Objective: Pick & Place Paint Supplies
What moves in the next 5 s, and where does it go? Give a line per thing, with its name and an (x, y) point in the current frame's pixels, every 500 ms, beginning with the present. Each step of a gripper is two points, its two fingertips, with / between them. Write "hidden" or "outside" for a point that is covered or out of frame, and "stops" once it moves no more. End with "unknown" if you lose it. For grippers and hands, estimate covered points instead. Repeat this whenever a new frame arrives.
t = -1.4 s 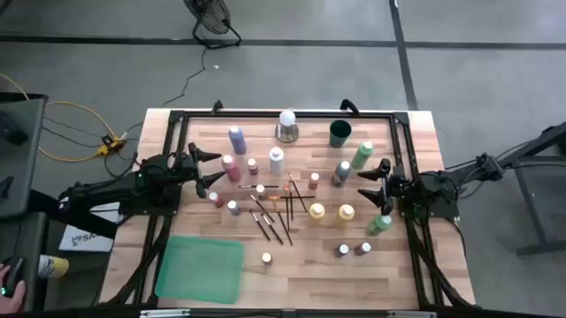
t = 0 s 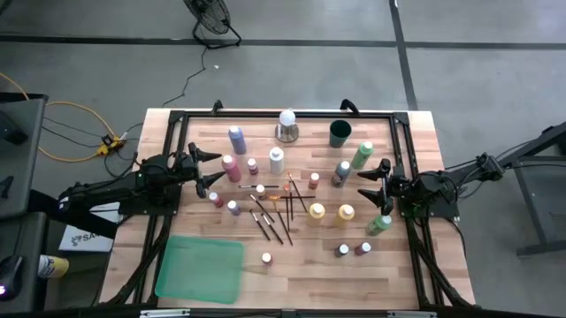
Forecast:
robot's left gripper: (223, 158)/(227, 175) (224, 159)/(226, 175) (218, 157)/(217, 174) (222, 162)/(219, 179) (223, 168)/(222, 185) (215, 175)/(215, 191) (211, 178)/(209, 196) (214, 184)/(213, 201) (215, 188)/(213, 204) (216, 186)/(214, 203) (215, 191)/(214, 200)

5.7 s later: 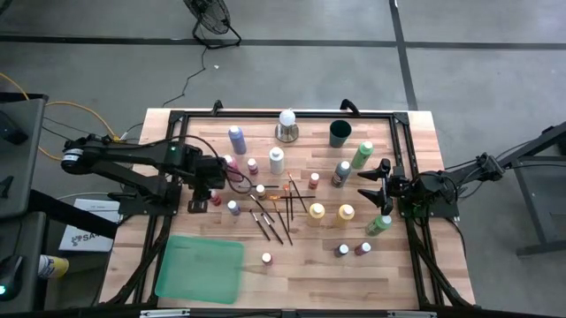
small red paint bottle: (214, 198) (201, 224) hidden hidden hidden hidden (168, 288) hidden hidden (172, 263) (172, 256)
robot's left gripper: (211, 191)/(209, 198) (199, 217)/(195, 224) (173, 242)/(169, 250) (168, 254)/(166, 262) (169, 271)/(167, 279) (168, 273)/(166, 281) (171, 278)/(173, 285) (161, 279)/(163, 286) (163, 277)/(166, 283) (168, 251)/(173, 256) (166, 250)/(171, 255)

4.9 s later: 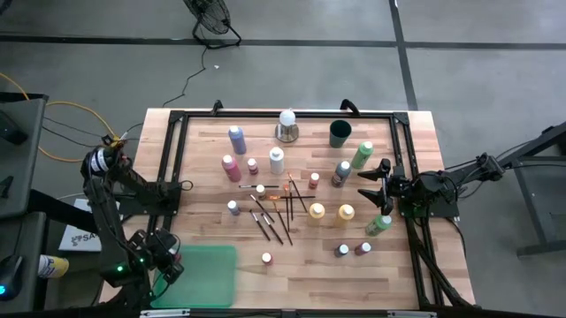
robot's left gripper: (166, 249)/(172, 254) (166, 250)/(173, 256) (161, 245)/(172, 255) (206, 208)/(211, 224) (217, 197)/(223, 210) (222, 196)/(229, 209) (229, 199)/(236, 211) (229, 199)/(236, 212) (231, 203)/(235, 210) (229, 205)/(231, 211) (199, 240)/(196, 249)

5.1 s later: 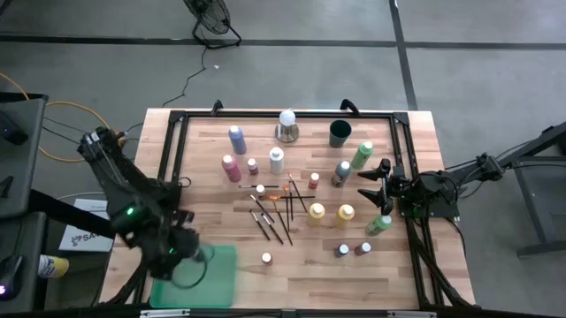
robot's left gripper: (192, 249)/(188, 257) (173, 268)/(168, 276) (170, 268)/(167, 276) (169, 265)/(166, 273) (170, 264)/(167, 273) (166, 262)/(161, 279) (175, 270)/(171, 288) (215, 233)/(218, 249) (243, 200)/(250, 213) (260, 184)/(268, 196) (259, 182)/(267, 193)

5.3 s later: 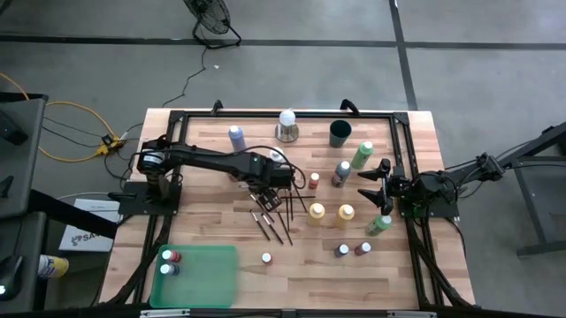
robot's left gripper: (258, 184)/(266, 195) (258, 187)/(261, 193) (255, 193)/(257, 200) (229, 232)/(227, 240) (192, 265)/(189, 273) (172, 277)/(168, 285) (167, 282)/(162, 290) (162, 281)/(159, 290) (163, 281)/(160, 290) (161, 278)/(156, 294) (161, 287)/(155, 305)

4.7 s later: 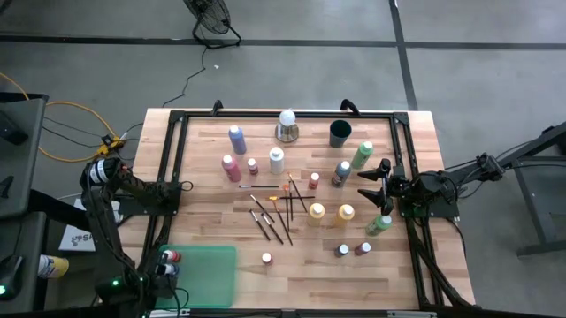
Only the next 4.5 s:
robot's left gripper: (159, 280)/(154, 297) (180, 276)/(177, 294) (232, 260)/(227, 277) (272, 250)/(265, 265) (270, 252)/(261, 265) (272, 252)/(263, 264) (271, 254)/(265, 262) (270, 254)/(266, 261) (245, 241)/(242, 250) (205, 251)/(204, 260)

